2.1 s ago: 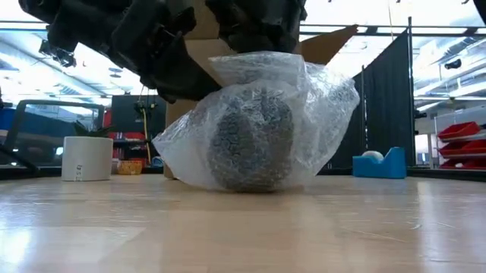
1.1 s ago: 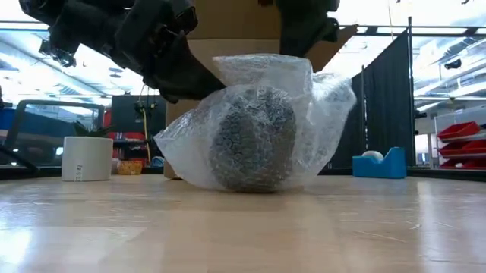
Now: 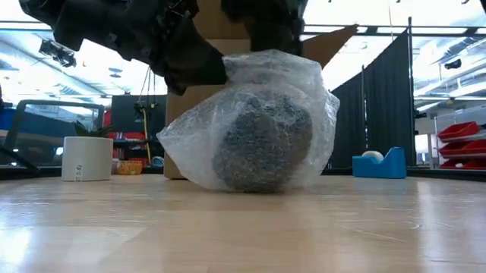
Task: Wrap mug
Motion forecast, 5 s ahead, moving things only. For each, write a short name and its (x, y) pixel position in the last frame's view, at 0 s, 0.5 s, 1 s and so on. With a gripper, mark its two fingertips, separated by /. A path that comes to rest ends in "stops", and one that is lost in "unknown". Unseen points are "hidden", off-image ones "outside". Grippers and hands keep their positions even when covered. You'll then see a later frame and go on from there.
dark mug: (262, 142) (262, 142) (260, 142) (256, 142) (252, 141) (249, 141) (249, 140) (249, 138) (249, 139) (250, 139) (254, 140)
clear bubble wrap: (255, 125) (256, 123) (251, 126) (245, 126) (239, 125) (235, 125) (234, 129) (233, 135) (234, 135) (236, 136) (241, 136)
left gripper: (238, 70)/(234, 83) (239, 64)/(234, 78) (238, 65)/(234, 79) (231, 66)/(227, 81) (224, 67)/(220, 82) (220, 66)/(216, 83) (221, 64)/(218, 80) (221, 58)/(213, 77) (215, 48)/(196, 75) (208, 38)/(178, 73) (176, 56)/(144, 83)
right gripper: (269, 79)/(278, 79) (297, 56)/(305, 55) (272, 85)/(281, 85) (267, 76)/(277, 76) (263, 66)/(272, 66) (249, 59)/(257, 60) (244, 76)/(251, 78) (260, 106)/(269, 106) (258, 107)/(267, 107) (256, 108)/(265, 108) (261, 114)/(270, 114)

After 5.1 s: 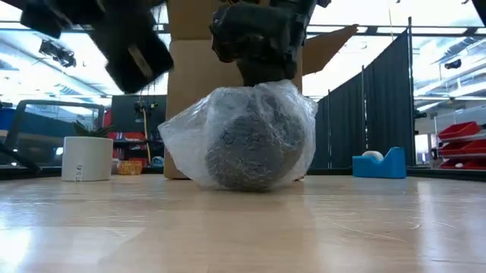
dark mug: (255, 140) (277, 141) (302, 139) (324, 137) (332, 134) (339, 131) (327, 129) (343, 130) (343, 130) (343, 130) (385, 127)
clear bubble wrap: (242, 136) (273, 134) (295, 133) (314, 131) (322, 129) (330, 127) (333, 130) (353, 133) (353, 133) (355, 133) (395, 129)
left gripper: (169, 61)/(137, 85) (225, 93)/(219, 108) (233, 112)/(226, 129) (237, 126)/(229, 144) (223, 118)/(218, 135) (210, 110)/(206, 126) (280, 150)/(272, 170) (287, 160)/(278, 177) (278, 165)/(270, 181) (241, 139)/(233, 149) (238, 142)/(230, 151)
right gripper: (262, 115)/(271, 115) (287, 123)/(296, 123) (297, 120)/(307, 120) (308, 117)/(317, 117) (319, 113)/(329, 113) (330, 110)/(340, 110) (308, 106)/(318, 106) (323, 77)/(333, 77) (323, 64)/(331, 64) (340, 110)/(351, 110) (344, 62)/(353, 61)

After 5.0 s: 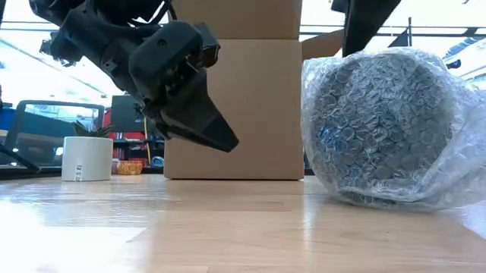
dark mug: (385, 127) (387, 127) (387, 127) (389, 127) (401, 125) (408, 124) (408, 124) (419, 122) (422, 121) stops
clear bubble wrap: (395, 129) (396, 128) (396, 128) (398, 128) (406, 126) (410, 124) (410, 124) (416, 122) stops
right gripper: (344, 62)/(353, 61) (385, 97)/(396, 97) (372, 107)/(383, 107) (358, 73)/(369, 73) (374, 72)/(386, 72) (386, 82)/(398, 82) (393, 105)/(406, 105) (396, 118)/(408, 118) (398, 118)/(410, 118) (400, 114)/(412, 114) (403, 110)/(415, 110)

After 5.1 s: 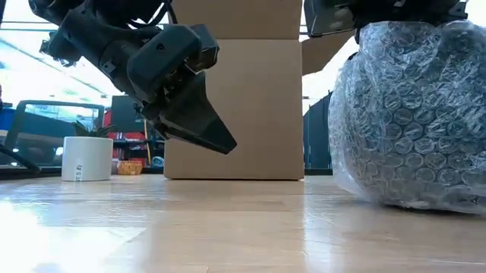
dark mug: (422, 118) (421, 118) (408, 115) (398, 114) (396, 114) (395, 117) (400, 122) (403, 124) (402, 125) (398, 128) (396, 130)
clear bubble wrap: (418, 118) (417, 118) (408, 114) (402, 114) (400, 114) (401, 117) (404, 122) (406, 126) (406, 126) (403, 128) (402, 129)
left gripper: (236, 145)/(227, 154) (257, 114)/(248, 128) (278, 73)/(270, 89) (279, 70)/(271, 88) (279, 70)/(272, 88) (279, 70)/(272, 88) (279, 70)/(271, 88) (279, 69)/(272, 87) (280, 68)/(272, 86) stops
right gripper: (404, 109)/(416, 109) (402, 109)/(415, 109) (389, 110)/(401, 110) (379, 110)/(392, 110) (378, 110)/(390, 110) (376, 112)/(388, 112) (378, 102)/(390, 102) (385, 63)/(396, 63) (392, 29)/(403, 31) (389, 51)/(411, 51) (383, 63)/(412, 54)

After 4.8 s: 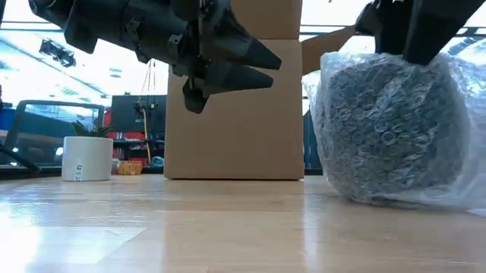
dark mug: (396, 130) (396, 130) (396, 130) (393, 132) (390, 133) (387, 134) (388, 92) (395, 6) hidden hidden hidden
clear bubble wrap: (402, 129) (402, 129) (402, 129) (403, 133) (401, 134) (400, 136) (398, 94) (396, 8) hidden hidden hidden
right gripper: (387, 64)/(416, 64) (377, 61)/(405, 39) (375, 61)/(415, 32) (372, 102)/(401, 118) (369, 108)/(390, 124) (365, 114)/(380, 130) (363, 118)/(374, 133) outside outside outside outside

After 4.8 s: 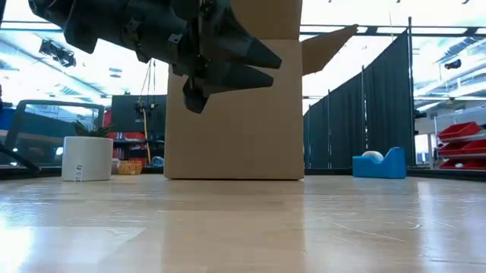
brown cardboard box: (237, 95) (240, 93) (243, 92) (239, 91) (245, 91) (277, 90) (287, 89) (278, 89) (273, 89) stops
left gripper: (281, 64)/(273, 83) (282, 62)/(274, 81) (282, 60)/(275, 79) (276, 56)/(271, 75) (227, 31)/(221, 43) (174, 22)/(167, 28) (159, 14)/(155, 20) (162, 2)/(158, 8) outside outside outside
right gripper: outside outside outside (267, 78)/(277, 78) (271, 57)/(282, 57) (313, 37)/(324, 37) (330, 25)/(341, 25) (327, 19)/(337, 19) outside outside outside

